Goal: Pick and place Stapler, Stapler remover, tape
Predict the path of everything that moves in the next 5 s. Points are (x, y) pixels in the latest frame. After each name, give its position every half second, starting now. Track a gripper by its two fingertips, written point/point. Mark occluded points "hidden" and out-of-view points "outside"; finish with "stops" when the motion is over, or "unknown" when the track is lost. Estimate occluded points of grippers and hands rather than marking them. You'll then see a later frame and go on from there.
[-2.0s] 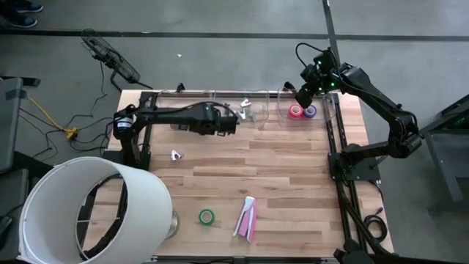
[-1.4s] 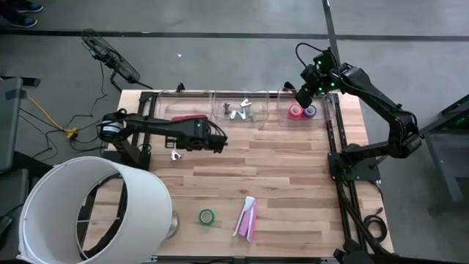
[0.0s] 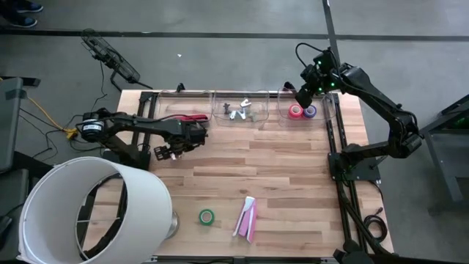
robot's left gripper: (171, 155)/(184, 150) (172, 158)/(185, 152) (172, 157)/(185, 153) (174, 157)/(184, 153) (177, 156)/(182, 155) (178, 156)/(182, 155) (193, 150)/(197, 150) (218, 138)/(222, 139) (231, 125)/(234, 125) (235, 119)/(238, 119) (241, 112)/(245, 113)

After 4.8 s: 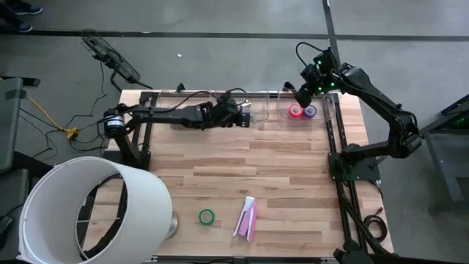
robot's left gripper: (241, 115)/(244, 116) (240, 106)/(244, 107) (244, 108)/(248, 109) (239, 108)/(243, 109) (234, 113)/(241, 114) (233, 113)/(242, 114) (233, 113)/(242, 113) (230, 111)/(240, 113) (221, 113)/(231, 116) (220, 112)/(231, 116) (220, 123)/(228, 129)

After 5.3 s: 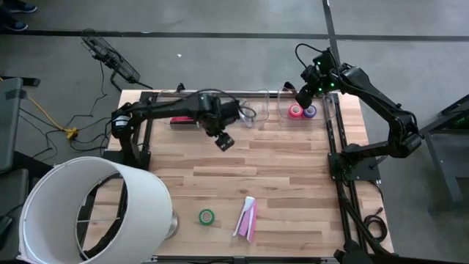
robot's left gripper: (216, 134)/(223, 142) (210, 146)/(216, 155) (200, 162)/(207, 170) (196, 178)/(203, 187) (202, 189)/(204, 201) (207, 200)/(207, 212) (206, 206)/(206, 218) (204, 205)/(204, 213) (205, 206)/(205, 208) (215, 186)/(215, 187) (230, 150)/(231, 152)

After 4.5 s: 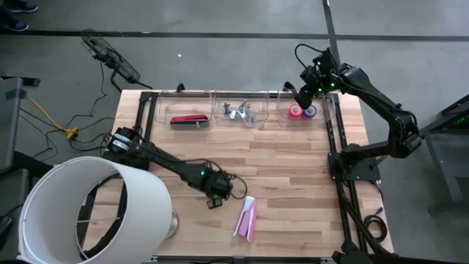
green tape roll: hidden hidden (251, 122) (258, 108) (259, 109) (261, 108) (262, 108) (263, 109) (264, 110) (273, 102) (296, 93)
robot's left gripper: (215, 186)/(215, 187) (230, 150)/(231, 152) (245, 117)/(247, 118) (255, 102)/(256, 103) (256, 103)/(257, 104) (259, 101)/(260, 102) (260, 101)/(261, 103) (259, 101)/(262, 105) (257, 100)/(263, 109) (248, 99)/(255, 108) (246, 98)/(254, 106)
robot's right gripper: (295, 96)/(300, 90) (295, 96)/(300, 90) (283, 111)/(284, 104) (273, 126)/(270, 118) (264, 120)/(262, 111) (261, 123)/(258, 113) (260, 119)/(258, 116) (259, 119)/(259, 117) (261, 120)/(260, 118) (268, 110)/(268, 109) (290, 100)/(291, 99)

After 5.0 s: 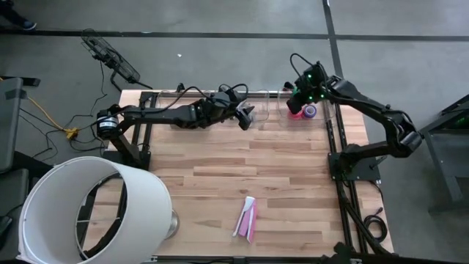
green tape roll: (296, 93) hidden hidden hidden hidden (307, 108) hidden hidden hidden hidden hidden
robot's right gripper: (290, 100)/(291, 99) (302, 109)/(303, 108) (301, 114)/(302, 113) (300, 111)/(301, 110) (301, 111)/(302, 110) (302, 111)/(303, 110) (303, 112)/(303, 110) stops

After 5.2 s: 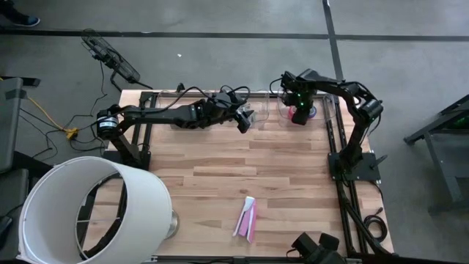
robot's left gripper: (246, 101)/(253, 110) (246, 101)/(253, 110) (246, 101)/(253, 110) (246, 101)/(253, 110) (248, 103)/(254, 112) (236, 113)/(244, 119) (225, 129)/(238, 133) (225, 148)/(239, 152) (232, 171)/(246, 174) (231, 184)/(245, 188) (241, 197)/(256, 199)
robot's right gripper: (306, 116)/(306, 114) (304, 115)/(304, 114) (305, 118)/(307, 112) (307, 110)/(309, 104) (307, 101)/(311, 95) (300, 100)/(308, 89) (295, 98)/(303, 87) (294, 96)/(301, 85) (305, 93)/(314, 81) (305, 100)/(313, 88) (301, 105)/(308, 92)

